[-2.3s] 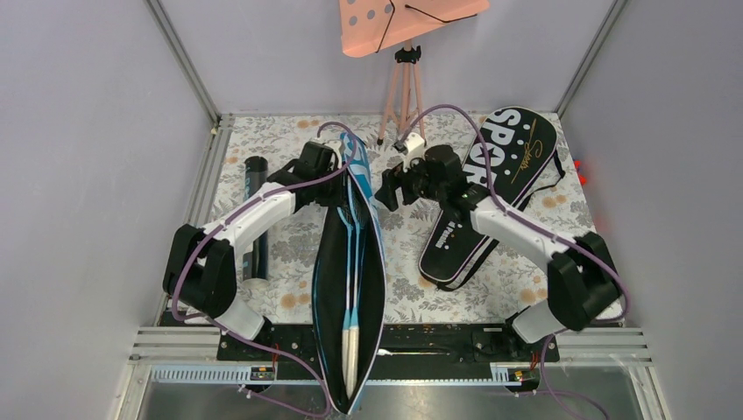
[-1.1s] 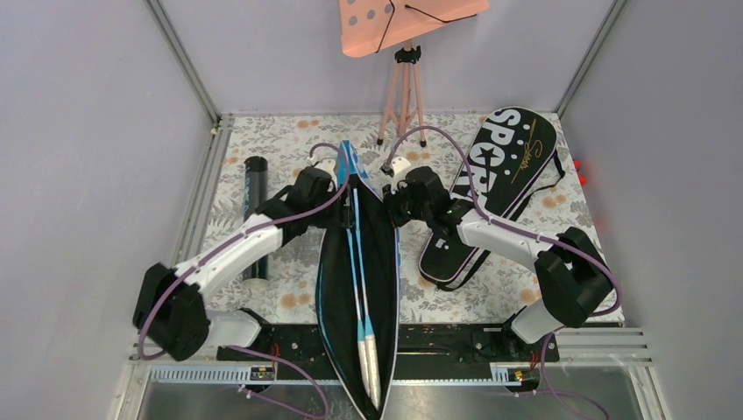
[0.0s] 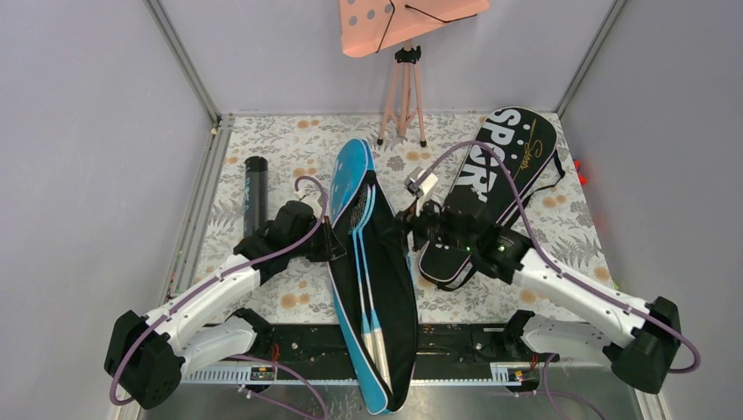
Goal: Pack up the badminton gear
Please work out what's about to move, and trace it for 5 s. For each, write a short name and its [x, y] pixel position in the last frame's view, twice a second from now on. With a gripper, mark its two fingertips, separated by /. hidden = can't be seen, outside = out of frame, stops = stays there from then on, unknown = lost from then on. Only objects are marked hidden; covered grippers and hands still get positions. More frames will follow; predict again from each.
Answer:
blue racket bag: [371, 274] [369, 272] [364, 271] [357, 259] [353, 251] [352, 248] [351, 245] [353, 245] [353, 247] [357, 251] [370, 258]
blue badminton racket: [359, 255] [355, 252] [350, 251] [343, 243] [339, 237] [338, 237] [337, 236] [337, 236] [338, 238] [340, 241] [353, 244]
blue badminton racket: [365, 254] [361, 252] [356, 251] [349, 242] [345, 236] [343, 235] [342, 235] [342, 235] [342, 236] [345, 239] [358, 243]
robot's left gripper: [343, 250]/[344, 250] [341, 250]/[343, 250] [337, 245]/[338, 245] [334, 242]/[335, 241] [331, 240]/[332, 240] [333, 240]/[334, 240] [333, 242]/[334, 242] [333, 242]/[334, 242] [332, 243]/[333, 243] [332, 245]/[333, 245] [335, 249]/[336, 249]
robot's right gripper: [377, 237]/[391, 221] [374, 350]/[382, 336] [373, 374]/[380, 363] [382, 350]/[382, 350] [414, 308]/[414, 308] [406, 352]/[406, 352] [395, 332]/[402, 307] [389, 309]/[408, 295] [368, 337]/[381, 332] [362, 311]/[369, 303] [379, 295]/[379, 295]

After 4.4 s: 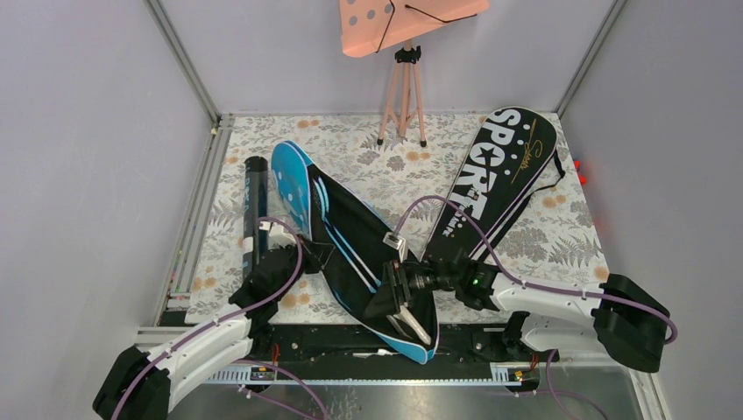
blue racket bag: [355, 249] [368, 257] [380, 262] [378, 255] [377, 254] [377, 254] [378, 254] [379, 254] [380, 254] [382, 252] [378, 246]
blue badminton racket: [338, 240] [351, 244] [363, 247] [363, 242] stops
blue badminton racket: [342, 238] [355, 242] [368, 246] [368, 241] stops
robot's right gripper: [363, 313]/[371, 306] [370, 299]/[370, 299] [409, 292]/[409, 292] [396, 288]/[396, 288] [386, 315]/[392, 300] [354, 247]/[369, 232] [336, 215]/[351, 200] [368, 273]/[379, 256] [381, 271]/[387, 266] [373, 276]/[384, 270] [378, 259]/[378, 259]

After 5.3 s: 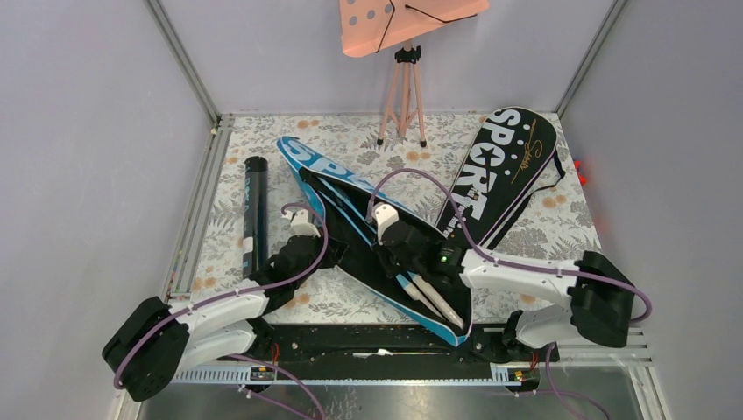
blue racket bag: [377, 241] [366, 254] [366, 248] [369, 248] [373, 248] [378, 246] [376, 244] [389, 236] [411, 231] [435, 229] [447, 230]
blue badminton racket: [363, 236] [346, 245] [353, 240] [354, 239] [354, 239] [361, 240] [364, 241] [378, 238] [399, 234] [420, 231] [434, 233]
blue badminton racket: [371, 234] [360, 247] [361, 241] [362, 240] [363, 240] [369, 240] [372, 240] [384, 236] [404, 232] [425, 229] [439, 231]
robot's left gripper: [345, 244]/[346, 244] [342, 254]/[343, 253] [341, 247]/[342, 247] [303, 220]/[333, 218] [257, 101]/[300, 123] [283, 176]/[289, 215] [279, 171]/[278, 208] [285, 205]/[284, 208] [313, 229]/[313, 232] [324, 231]/[324, 234] [335, 235]/[335, 239]
robot's right gripper: [377, 259]/[377, 259] [364, 279]/[365, 278] [376, 271]/[377, 270] [390, 267]/[391, 266] [394, 256]/[395, 254] [404, 255]/[405, 253] [406, 261]/[406, 260] [412, 251]/[413, 249] [400, 231]/[413, 216] [378, 244]/[380, 243] [360, 249]/[361, 248]

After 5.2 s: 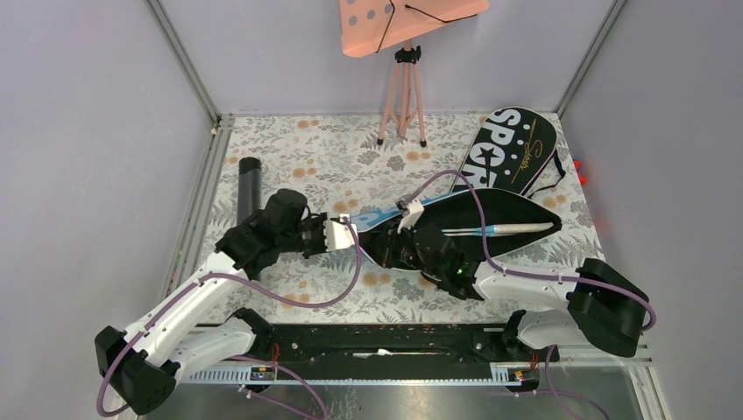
blue racket bag: [449, 230] [452, 229] [452, 228] [452, 228] [452, 228] [448, 225] [440, 216] [437, 213] [423, 217] [395, 213] [366, 206]
blue badminton racket: [437, 233] [439, 233] [439, 232] [439, 231] [440, 231] [436, 228] [429, 218] [426, 214] [411, 218] [383, 214] [353, 208]
blue badminton racket: [441, 231] [443, 231] [443, 230] [444, 229] [444, 229] [440, 225] [434, 216] [430, 211] [416, 216] [388, 211] [359, 206]
robot's left gripper: [338, 236]/[338, 240] [340, 236]/[340, 240] [341, 234]/[342, 238] [341, 235]/[342, 239] [342, 235]/[343, 239] [335, 234]/[335, 237] [324, 218]/[325, 221] [312, 206]/[317, 229] [360, 211]/[360, 249] [377, 222]/[377, 226] [343, 207]/[343, 210]
robot's right gripper: [361, 246]/[363, 245] [363, 242]/[368, 240] [362, 239]/[368, 237] [360, 238]/[364, 236] [371, 234]/[371, 234] [418, 242]/[418, 242] [442, 209]/[442, 209] [439, 206]/[439, 206] [406, 218]/[406, 218] [415, 219]/[415, 219] [510, 216]/[510, 216]

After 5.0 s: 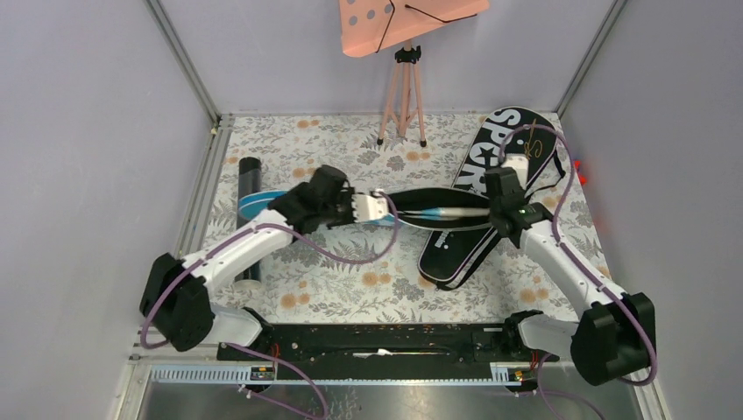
blue racket bag: [369, 209] [362, 215] [362, 229] [373, 231] [385, 233] [407, 227] [408, 240] [408, 248] [399, 238] [388, 232] [380, 231]
blue badminton racket: [356, 210] [350, 217] [352, 231] [361, 230] [371, 229] [391, 220] [391, 229] [390, 234] [381, 225] [373, 219] [367, 218]
blue badminton racket: [362, 208] [356, 215] [358, 228] [367, 228] [377, 227] [397, 219] [396, 228] [394, 233] [385, 224] [376, 218] [371, 217]
black shuttlecock tube: [248, 219] [212, 226] [179, 232] stops
robot's left gripper: [349, 208]/[349, 211] [343, 217]/[344, 220] [347, 228]/[347, 232] [342, 230]/[343, 233] [354, 223]/[354, 226] [382, 196]/[383, 199] [379, 199]/[379, 204] [339, 188]/[335, 225] [286, 178]/[318, 188] [346, 250]/[367, 245] [358, 256]/[377, 250]
robot's right gripper: [503, 209]/[503, 209] [444, 211]/[451, 207] [388, 241]/[397, 225] [360, 239]/[362, 230] [382, 224]/[382, 224] [405, 210]/[405, 210] [413, 221]/[413, 221] [402, 229]/[402, 229] [384, 216]/[384, 216] [373, 212]/[373, 212] [364, 204]/[364, 204]

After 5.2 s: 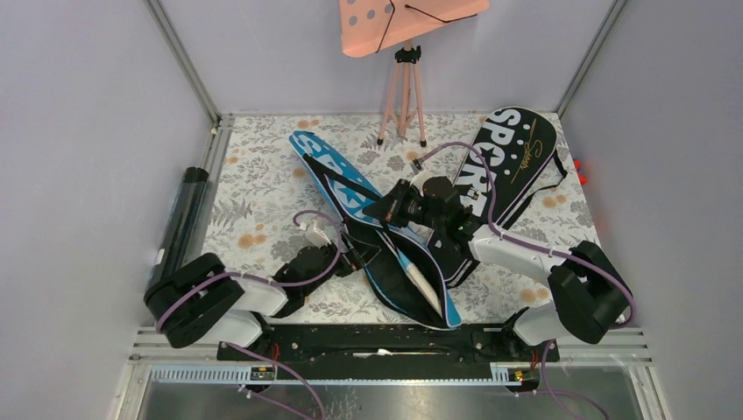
blue racket bag: [377, 231] [381, 234] [388, 233] [388, 237] [388, 238] [356, 243] [331, 227] [333, 230] [333, 232] [341, 235] [340, 230]
blue badminton racket: [366, 218] [370, 219] [378, 218] [382, 220] [382, 224] [347, 227] [326, 223] [329, 225] [326, 225] [331, 225] [331, 218]
blue badminton racket: [369, 217] [373, 218] [382, 217] [385, 220] [388, 223] [353, 225] [331, 220] [333, 223] [331, 224] [335, 224] [334, 217]
robot's left gripper: [362, 255]/[379, 247] [371, 250]/[386, 240] [377, 240]/[392, 231] [387, 229]/[390, 227] [382, 222]/[383, 221] [354, 234]/[356, 232] [331, 228]/[333, 227] [331, 230]/[333, 228] [330, 230]/[332, 228] [322, 243]/[346, 230] [323, 263]/[349, 254]
robot's right gripper: [363, 210]/[363, 210] [358, 213]/[358, 213] [350, 219]/[350, 219] [347, 225]/[347, 225] [421, 229]/[421, 229] [406, 254]/[409, 252] [368, 301]/[376, 286] [358, 298]/[368, 284] [358, 286]/[372, 273] [368, 275]/[374, 270] [357, 268]/[363, 264]

